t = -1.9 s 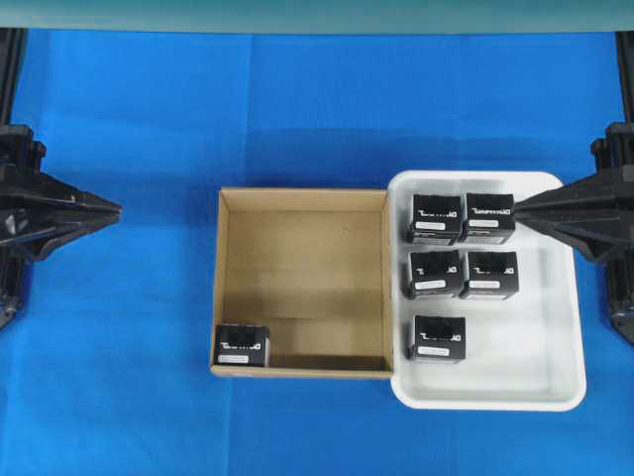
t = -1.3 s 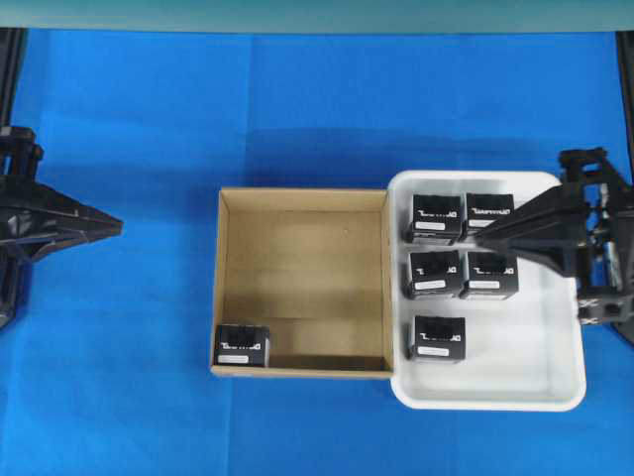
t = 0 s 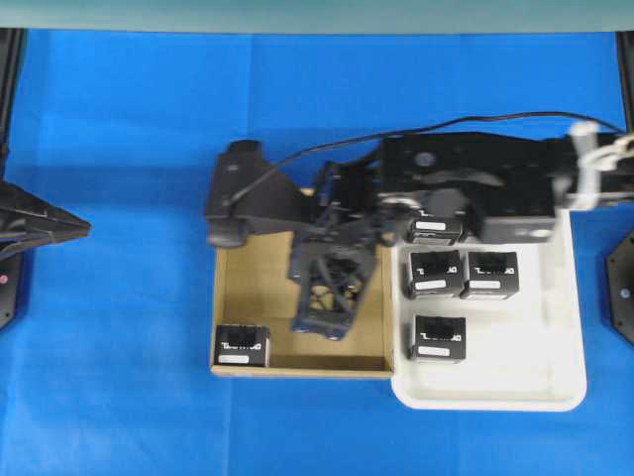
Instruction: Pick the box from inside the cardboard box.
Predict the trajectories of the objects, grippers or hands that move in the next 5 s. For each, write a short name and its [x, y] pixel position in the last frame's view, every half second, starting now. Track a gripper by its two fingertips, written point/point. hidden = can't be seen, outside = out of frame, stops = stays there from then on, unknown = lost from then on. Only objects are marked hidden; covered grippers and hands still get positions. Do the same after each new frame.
small black box with white label: [242, 345] [242, 345] [242, 345] [242, 345] [242, 345] [242, 345] [242, 345] [242, 344] [244, 326] [245, 296] [246, 275]
robot's left gripper: [99, 230]/[99, 230] [92, 230]/[92, 230] [92, 230]/[92, 230] [92, 230]/[92, 230] [85, 223]/[85, 223] [88, 222]/[88, 222] [89, 220]/[89, 220] [88, 218]/[88, 218] [88, 219]/[88, 219] [88, 219]/[88, 219] [84, 214]/[84, 214]
robot's right gripper: [298, 282]/[298, 280] [258, 291]/[258, 288] [248, 342]/[248, 280] [230, 352]/[239, 290] [227, 367]/[237, 309] [227, 362]/[236, 304] [229, 371]/[237, 313] [231, 362]/[238, 304] [235, 339]/[242, 282] [238, 301]/[247, 246] [239, 276]/[250, 223]

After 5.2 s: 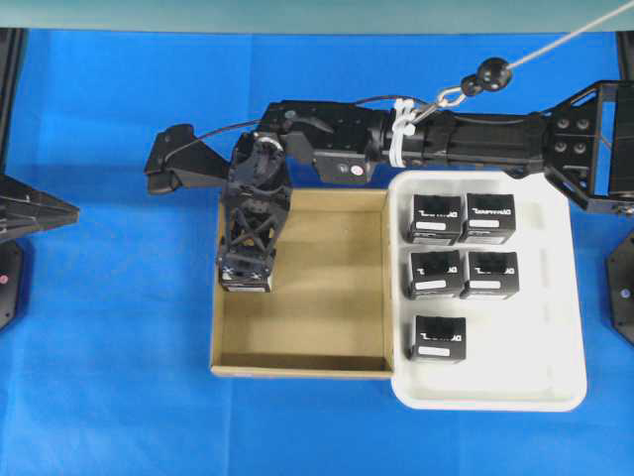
small black box with white label: [247, 269] [247, 262] [247, 261] [247, 261] [247, 261] [247, 261] [247, 261] [247, 261] [247, 261] [245, 254] [243, 219]
robot's left gripper: [84, 214]/[84, 214] [84, 215]/[84, 215] [84, 220]/[84, 220] [79, 222]/[79, 222] [79, 228]/[79, 228] stops
robot's right gripper: [238, 274]/[249, 221] [231, 269]/[240, 212] [226, 246]/[228, 178] [218, 206]/[221, 129] [239, 216]/[242, 144] [248, 266]/[246, 199] [249, 288]/[246, 225] [247, 293]/[245, 232] [243, 289]/[242, 242] [243, 285]/[244, 246] [237, 242]/[236, 192]

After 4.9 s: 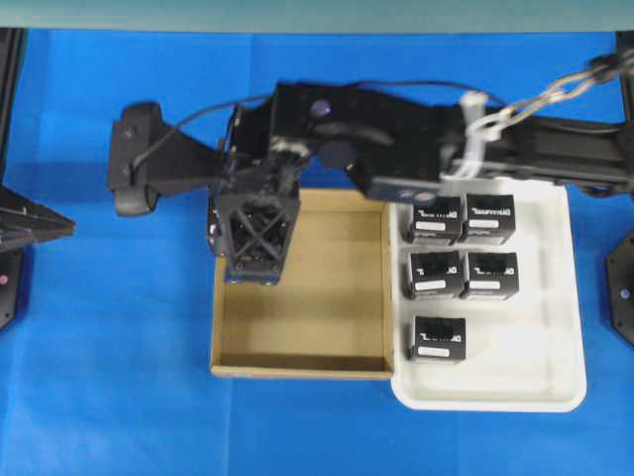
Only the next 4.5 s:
small black box with white label: [239, 226] [262, 187] [379, 236] [497, 286] [522, 329] [506, 339] [498, 339] [493, 339] [499, 341] [499, 341]
robot's right gripper: [232, 250]/[232, 202] [258, 214]/[260, 157] [401, 236]/[405, 180] [512, 319]/[515, 266] [526, 358]/[525, 311] [508, 364]/[506, 321] [493, 364]/[491, 322] [492, 364]/[490, 323] [490, 376]/[487, 313] [493, 360]/[492, 293]

